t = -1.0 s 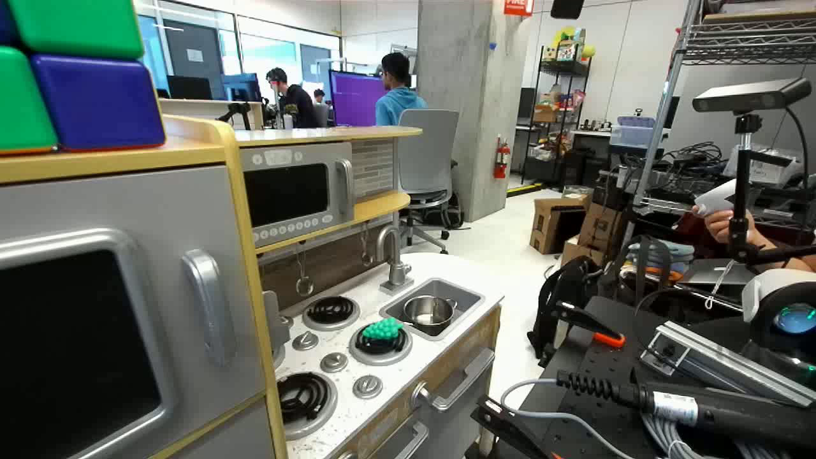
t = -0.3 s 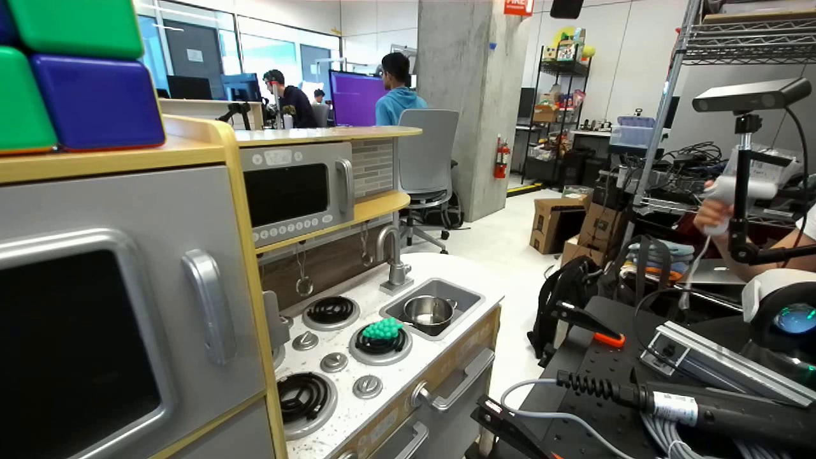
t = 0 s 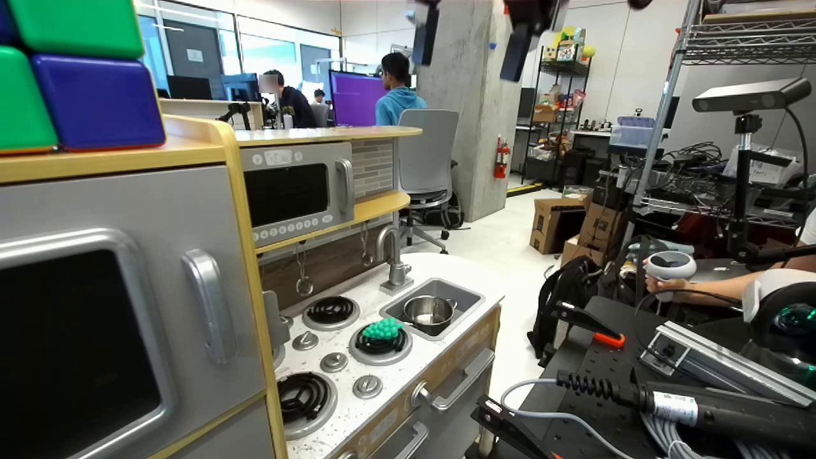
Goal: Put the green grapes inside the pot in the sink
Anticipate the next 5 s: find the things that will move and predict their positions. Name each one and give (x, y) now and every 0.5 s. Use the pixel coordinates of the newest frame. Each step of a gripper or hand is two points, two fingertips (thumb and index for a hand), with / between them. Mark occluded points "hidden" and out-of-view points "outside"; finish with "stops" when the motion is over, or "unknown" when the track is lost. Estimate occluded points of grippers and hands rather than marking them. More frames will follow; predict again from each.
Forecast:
human hand holding a controller: (663, 265)/(644, 266) (663, 285)/(643, 296) (736, 181)/(714, 190) (751, 187)/(729, 194) (743, 189)/(717, 197) (720, 187)/(691, 197) (732, 196)/(708, 204) (722, 220)/(697, 240) (682, 276)/(656, 286) (700, 243)/(678, 244) (722, 210)/(697, 216)
gripper: (508, 76)/(427, 61) (468, 179)/(406, 177) (462, 197)/(404, 196) (479, 204)/(429, 214) (475, 206)/(441, 219) (470, 212)/(451, 226) (477, 210)/(476, 230) (466, 206)/(465, 226) (421, 220)/(402, 241) (405, 252)/(384, 275) (403, 260)/(388, 287)

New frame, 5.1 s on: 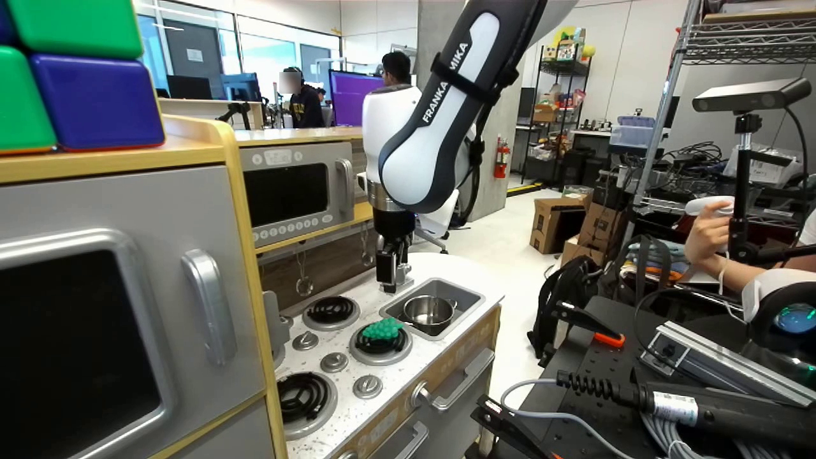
green toy grapes: (383, 329) (383, 329) (383, 329) (383, 329) (383, 329) (383, 329) (390, 323) (413, 300) (430, 286) (430, 297) (430, 307)
human hand holding a controller: (727, 204)/(700, 212) (708, 220)/(682, 221) (704, 248)/(680, 251) (705, 278)/(682, 286) (703, 298)/(681, 301) (706, 296)/(683, 300) (716, 287)/(694, 296) (711, 303)/(688, 310) (707, 316)/(683, 321) (706, 318)/(681, 324) (704, 321)/(680, 327)
gripper: (402, 263)/(391, 290) (390, 267)/(394, 293) (393, 273)/(398, 298) (396, 299)/(404, 327) (381, 297)/(386, 327) (379, 311)/(381, 339) (381, 327)/(380, 339) (413, 283)/(408, 292) (424, 289)/(419, 298) (422, 303)/(416, 312) (430, 301)/(423, 311)

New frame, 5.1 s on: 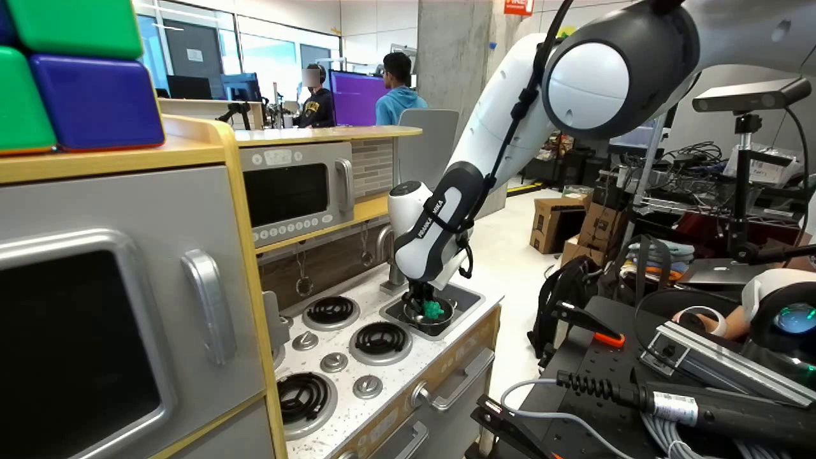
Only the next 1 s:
green toy grapes: (430, 309) (431, 319) (432, 325)
human hand holding a controller: (704, 321)/(680, 328) (756, 238)/(731, 240) (787, 189)/(762, 187)
gripper: (430, 301)/(422, 313) (429, 303)/(418, 328) (415, 284)/(413, 311)

